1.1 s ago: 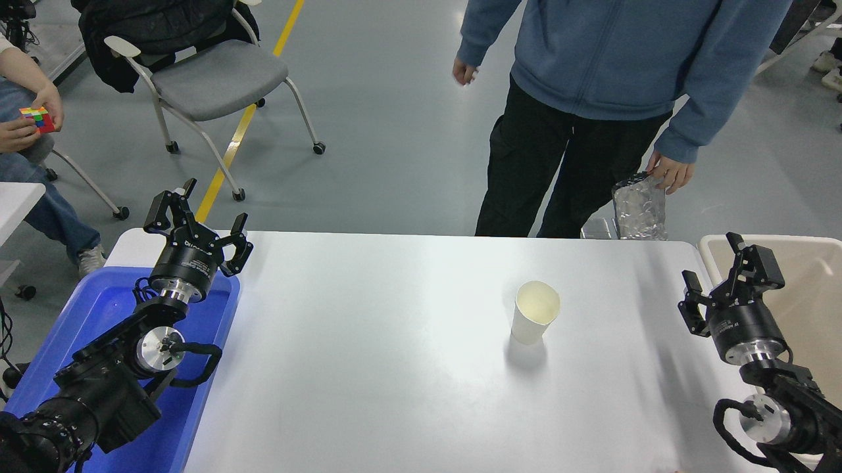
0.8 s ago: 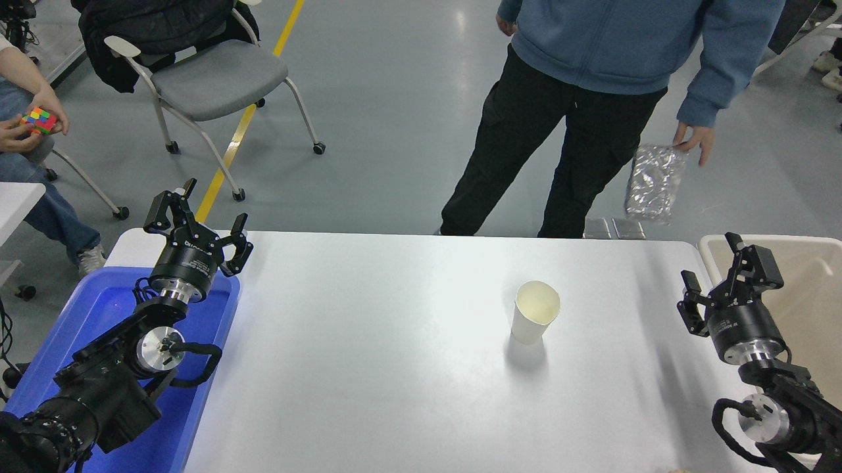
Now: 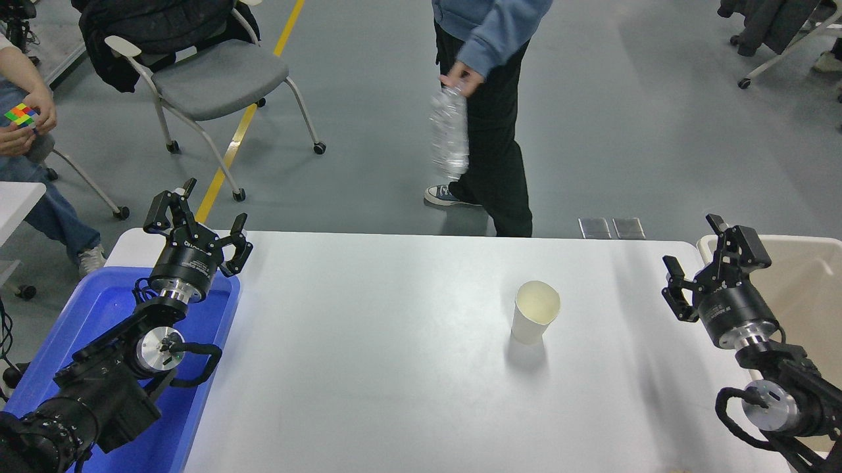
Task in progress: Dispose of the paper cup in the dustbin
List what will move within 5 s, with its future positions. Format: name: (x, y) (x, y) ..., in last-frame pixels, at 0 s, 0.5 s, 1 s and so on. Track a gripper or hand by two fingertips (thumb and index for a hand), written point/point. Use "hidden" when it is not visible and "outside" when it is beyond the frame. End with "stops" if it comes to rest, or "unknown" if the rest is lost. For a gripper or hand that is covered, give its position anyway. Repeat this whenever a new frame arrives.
white paper cup: (534, 311) (534, 311) (534, 311) (534, 311) (534, 311) (534, 311) (534, 311) (540, 303) (563, 263) (592, 224) (683, 228)
silver foil bag: (450, 131) (311, 83) hidden (472, 121) (362, 55) (256, 80) (218, 91) (204, 98) (203, 96) (212, 92) (315, 84)
Rubik's cube: (22, 117) (39, 120) (41, 120) (34, 116) (28, 112) (29, 115) (27, 116) (27, 117) (28, 117) (24, 117) (35, 118)
right gripper: (667, 258)/(712, 217) (616, 269)/(625, 233) (565, 281)/(568, 274) (554, 296)/(547, 284) (537, 306)/(530, 292) (541, 315)/(533, 300) (546, 313)/(539, 297) (553, 295)/(547, 284) (577, 251)/(571, 241) (606, 208)/(598, 200) (704, 213)/(696, 206)
standing person's left hand: outside outside (485, 22)/(479, 32) (446, 107)/(441, 118) (337, 47)/(330, 58) (237, 84)/(229, 93) (198, 89)/(190, 100) (183, 86)/(175, 97) (185, 82)/(177, 91) (189, 72)/(183, 79) outside
standing person's right hand: (445, 81)/(454, 89) (322, 53)/(330, 59) outside outside outside outside outside outside outside outside (320, 66)/(328, 62)
seated person's left hand: (16, 126)/(33, 130) (29, 119)/(37, 128) (28, 112)/(37, 129) (20, 120)/(37, 129) (13, 117)/(29, 126) (14, 116)/(29, 124) (10, 115)/(24, 122) (16, 116)/(28, 124) (15, 118)/(29, 128) (13, 126)/(30, 131) (21, 115)/(30, 123)
seated person's right hand: (29, 104)/(37, 124) (36, 106)/(54, 129) (36, 106)/(54, 127) (33, 101)/(49, 122) (29, 99)/(45, 118) (33, 101)/(45, 122) (30, 102)/(43, 122) (30, 107)/(40, 125) (30, 104)/(46, 124) (22, 103)/(38, 125) (34, 104)/(50, 127)

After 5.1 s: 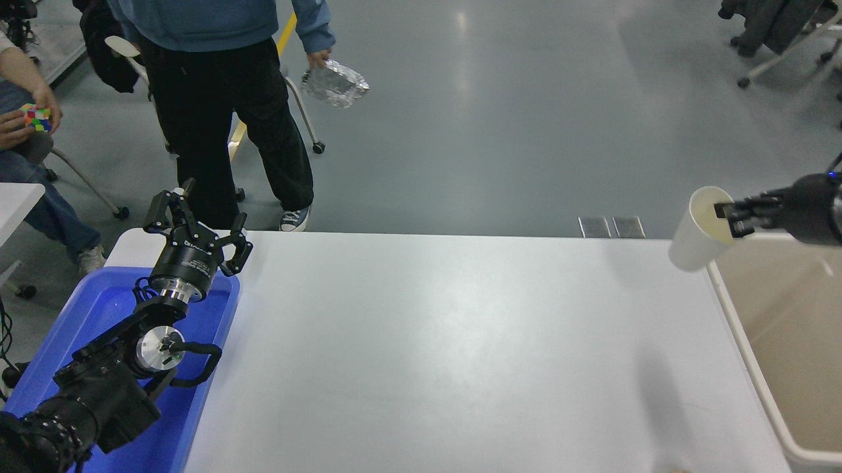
white paper cup: (701, 229) (811, 277) (841, 309) hidden hidden hidden hidden hidden hidden hidden hidden
silver foil bag: (335, 83) hidden hidden (318, 42) (193, 64) (279, 99) (261, 118) (269, 121) (268, 123) (307, 109) (379, 105)
right gripper: (724, 214)/(716, 208) outside outside outside outside outside outside outside outside outside (775, 244)/(804, 192)
standing person's left hand: outside outside outside outside (142, 51)/(134, 60) (138, 51)/(136, 62) (142, 59)/(142, 70) (157, 57)/(156, 68) (164, 64)/(163, 76) (177, 87)/(178, 97) (232, 139)/(234, 151)
standing person's right hand: (320, 66)/(328, 62) outside outside (289, 19)/(301, 7) (243, 50)/(251, 58) (271, 66)/(281, 68) (255, 75)/(264, 83) (267, 77)/(276, 85) (267, 86)/(276, 89) (318, 79)/(327, 81) (378, 75)/(385, 75)
seated person's left hand: (22, 113)/(30, 121) (20, 112)/(30, 123) (12, 112)/(32, 125) (9, 126)/(29, 133) (24, 114)/(32, 122) (15, 115)/(28, 126) (12, 121)/(28, 131) (10, 120)/(33, 133) (13, 116)/(38, 131) (26, 122)/(37, 131) (20, 118)/(33, 131)
seated person's right hand: (37, 104)/(53, 127) (33, 104)/(51, 127) (25, 105)/(48, 125) (19, 105)/(38, 126) (36, 102)/(49, 126) stops

